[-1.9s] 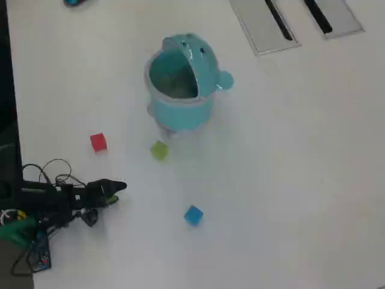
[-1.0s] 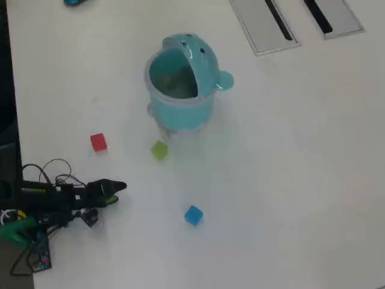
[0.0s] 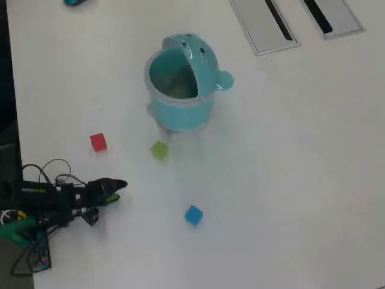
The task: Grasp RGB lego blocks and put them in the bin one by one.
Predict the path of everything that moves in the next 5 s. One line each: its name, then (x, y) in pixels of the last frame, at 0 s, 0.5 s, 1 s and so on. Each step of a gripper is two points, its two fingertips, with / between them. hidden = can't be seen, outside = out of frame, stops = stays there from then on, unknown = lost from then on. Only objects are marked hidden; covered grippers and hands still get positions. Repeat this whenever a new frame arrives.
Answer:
red block: (99, 143) (99, 143) (99, 143) (99, 143) (99, 143) (99, 143) (99, 143) (99, 143) (99, 143) (97, 142) (91, 136)
gripper: (126, 185)/(120, 194) (128, 173)/(125, 183) (119, 155)/(123, 166) (104, 139)/(113, 151) (88, 131)/(102, 140) (73, 128)/(88, 135) (78, 132)/(92, 137) (81, 132)/(94, 137) (91, 131)/(104, 136) (95, 135)/(107, 141) (81, 139)/(95, 143)

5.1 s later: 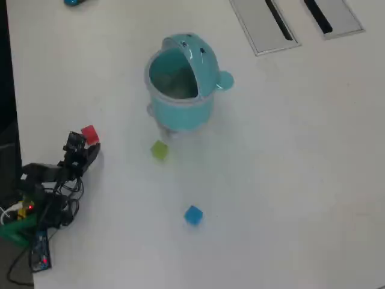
red block: (90, 135) (90, 135) (90, 135) (89, 134) (90, 133) (100, 121) (109, 110) (121, 98) (140, 87) (159, 76) hidden
gripper: (80, 138)/(94, 142) (76, 129)/(90, 132) (77, 126)/(91, 129) (83, 126)/(96, 130) (82, 130)/(95, 132) (84, 133)/(96, 134) (88, 113)/(97, 114) (119, 91)/(127, 95) (141, 73)/(149, 78) (157, 67)/(165, 73) (164, 68)/(172, 74)

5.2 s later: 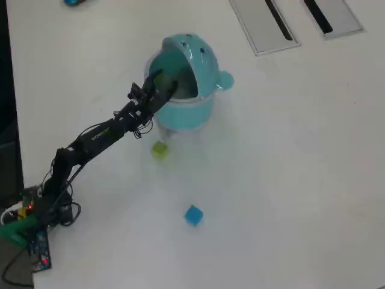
green block: (159, 151) (159, 151) (159, 151) (159, 151) (159, 151) (159, 151) (159, 151) (159, 151) (161, 151) (163, 144) (161, 115)
gripper: (165, 70)/(173, 78) (160, 72)/(170, 80) (150, 83)/(160, 92) (145, 103)/(155, 112) (151, 117)/(160, 126) (155, 132)/(162, 141) (152, 139)/(160, 148) (156, 144)/(164, 153) (161, 144)/(168, 151) (163, 142)/(168, 148) (161, 105)/(167, 112)

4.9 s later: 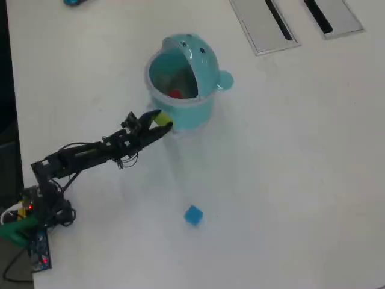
green block: (163, 120) (154, 93) (155, 80) (164, 79) (178, 92) (186, 95) stops
gripper: (164, 112)/(170, 118) (153, 85)/(160, 91) (148, 63)/(156, 69) (163, 66)/(171, 72) (164, 66)/(173, 73) (174, 82)/(183, 92) (182, 103)/(190, 117) (189, 120)/(195, 136) (195, 138)/(200, 154) (205, 164)/(207, 181) (205, 185)/(205, 201)

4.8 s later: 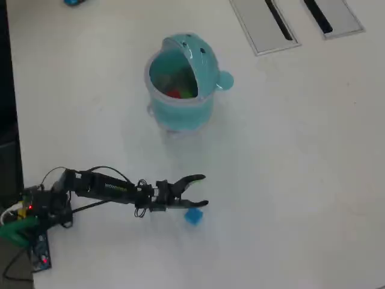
blue block: (194, 216) (194, 216) (194, 216) (194, 216) (194, 216) (194, 216) (195, 216) (195, 216) (197, 218) (197, 218) (194, 203)
gripper: (208, 178)/(208, 194) (198, 189)/(198, 205) (196, 194)/(196, 210) (197, 199)/(197, 214) (197, 204)/(198, 217) (194, 206)/(196, 218) (196, 206)/(199, 218) (199, 208)/(202, 220) (202, 214)/(204, 222) (204, 213)/(206, 221) (203, 197)/(204, 206)

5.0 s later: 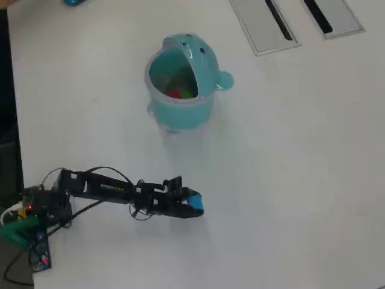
blue block: (194, 203) (183, 176) (169, 154) (154, 129) (144, 106) (152, 80) (153, 76) (159, 79) (168, 87) hidden hidden
gripper: (203, 197)/(204, 206) (191, 169)/(193, 178) (175, 146)/(179, 154) (160, 121)/(165, 129) (148, 98)/(155, 104) (154, 71)/(161, 76) (156, 64)/(163, 68) (155, 67)/(163, 70) (154, 69)/(164, 75) (159, 70)/(170, 78) (156, 81)/(166, 89)

